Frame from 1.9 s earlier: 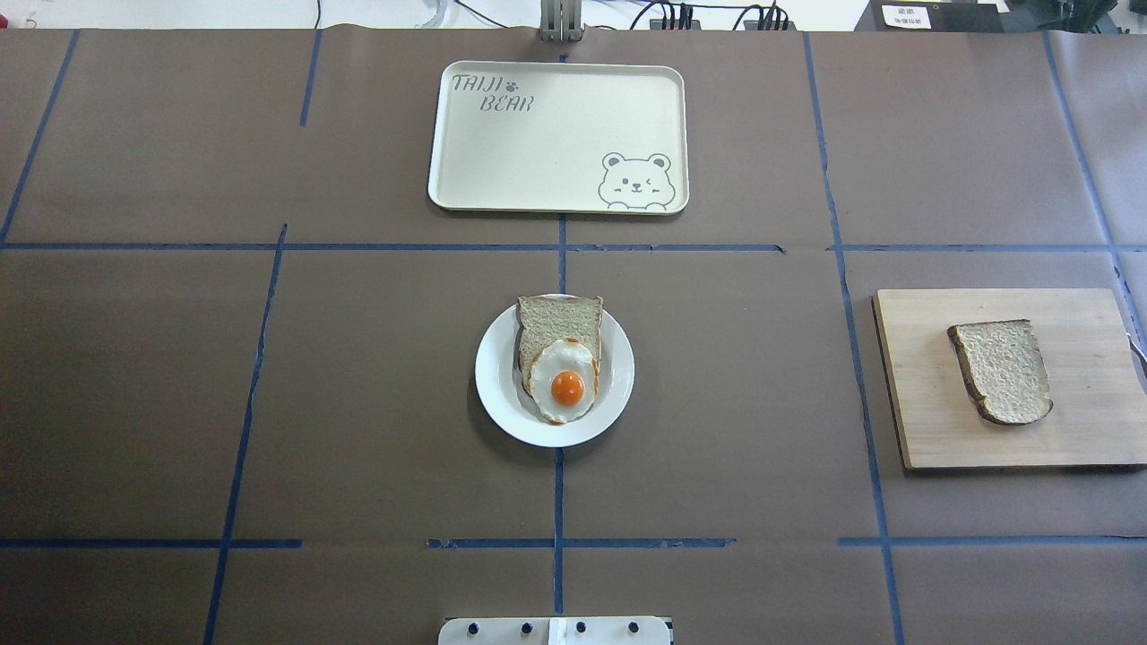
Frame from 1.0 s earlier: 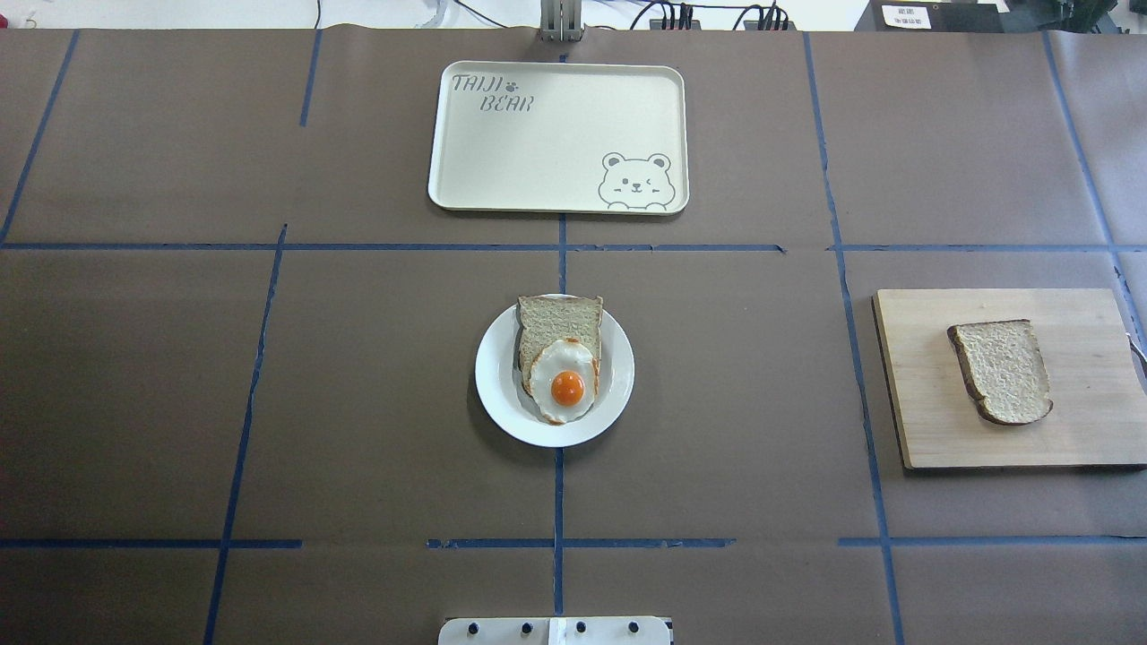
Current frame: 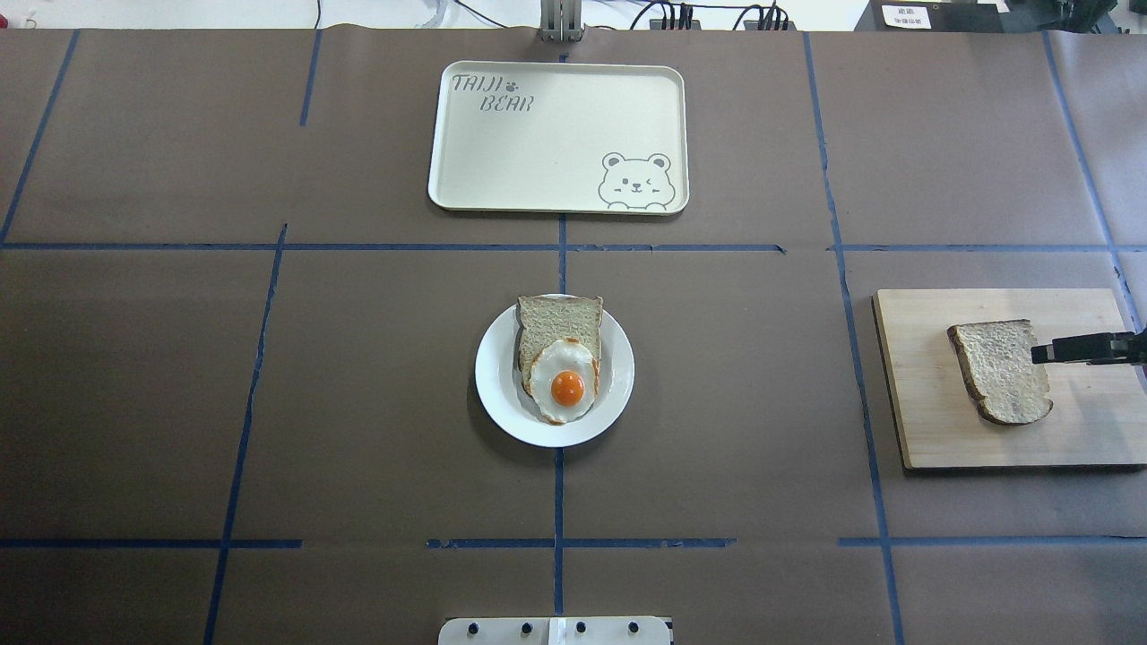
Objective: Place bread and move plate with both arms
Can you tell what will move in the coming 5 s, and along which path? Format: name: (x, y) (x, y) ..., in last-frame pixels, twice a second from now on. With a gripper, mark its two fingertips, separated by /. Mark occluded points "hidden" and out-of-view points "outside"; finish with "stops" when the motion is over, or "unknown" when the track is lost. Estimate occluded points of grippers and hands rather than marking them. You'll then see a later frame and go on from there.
bread slice with dark crust: (1002, 371) (1002, 371) (1001, 371) (999, 371) (985, 372) (950, 344) (826, 272) (679, 245) (578, 296) (549, 325) (556, 340)
robot's right gripper: (1036, 354)/(1086, 355) (1023, 379)/(1069, 378) (1022, 390)/(1062, 389) (1028, 391)/(1043, 390) (1029, 390)/(1032, 390) (1005, 362)/(1007, 363) (883, 279)/(885, 279) (710, 258)/(712, 259) (589, 312)/(592, 313) (573, 349)/(575, 349) (591, 358)/(593, 358)

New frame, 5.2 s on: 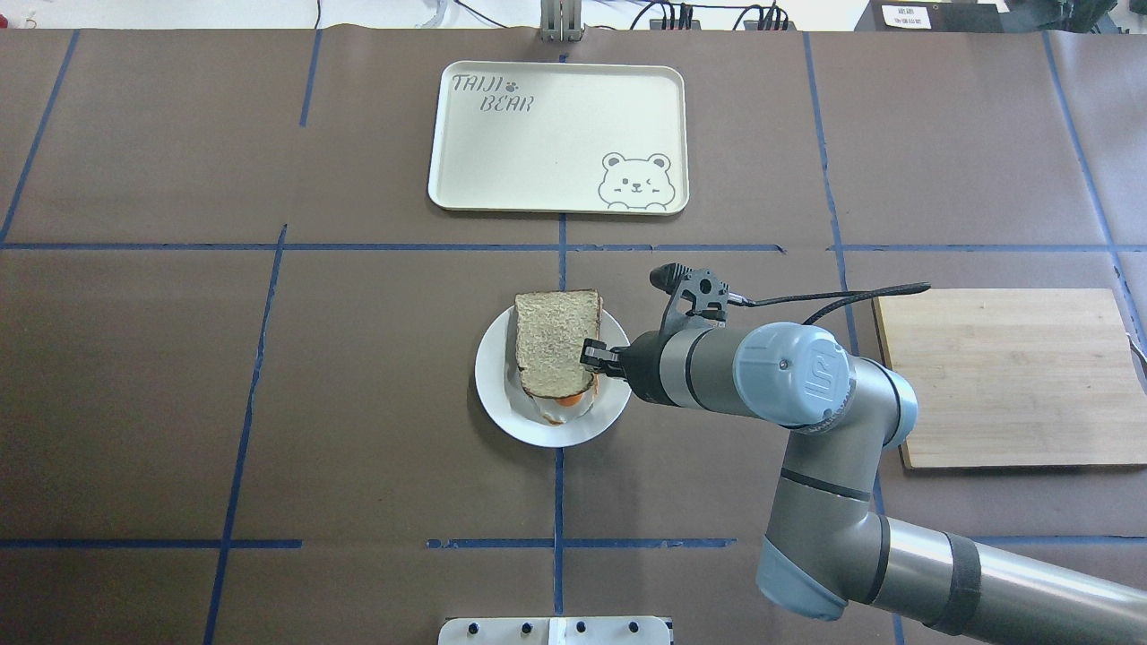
robot's left gripper: outside outside outside outside outside (60, 255)/(105, 260) (309, 320)/(356, 306) (444, 388)/(488, 365) (486, 408)/(520, 390) (503, 402)/(515, 395) (508, 399)/(512, 397)
robot's right gripper: (591, 364)/(594, 365) (592, 357)/(642, 371) (715, 265)/(786, 274) (970, 231)/(1037, 217) outside outside stops

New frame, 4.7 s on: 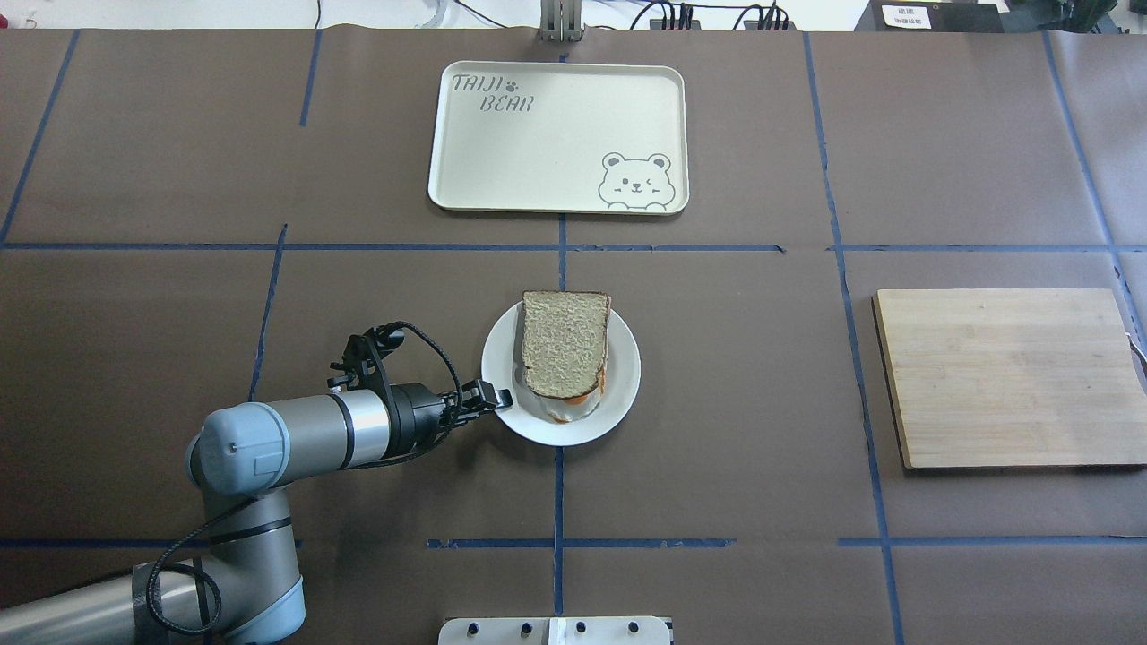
bread slice with dark crust: (565, 344) (569, 332) (564, 256) (556, 175) (543, 143) (529, 110) (522, 96) stops
white round plate: (561, 369) (563, 357) (562, 285) (560, 205) (550, 170) (540, 135) (534, 119) stops
bread slice with light crust: (565, 346) (569, 334) (564, 261) (556, 182) (544, 150) (532, 117) (525, 103) stops
fried egg: (568, 380) (572, 368) (574, 293) (574, 210) (564, 174) (555, 137) (549, 121) stops
robot's left gripper: (507, 400)/(512, 397) (510, 393)/(513, 391) (511, 334)/(513, 332) (519, 227)/(520, 225) (508, 157)/(509, 155) (516, 157)/(518, 140) (475, 197)/(494, 142) (331, 179)/(373, 143) (168, 153)/(223, 157) outside/(12, 148) outside

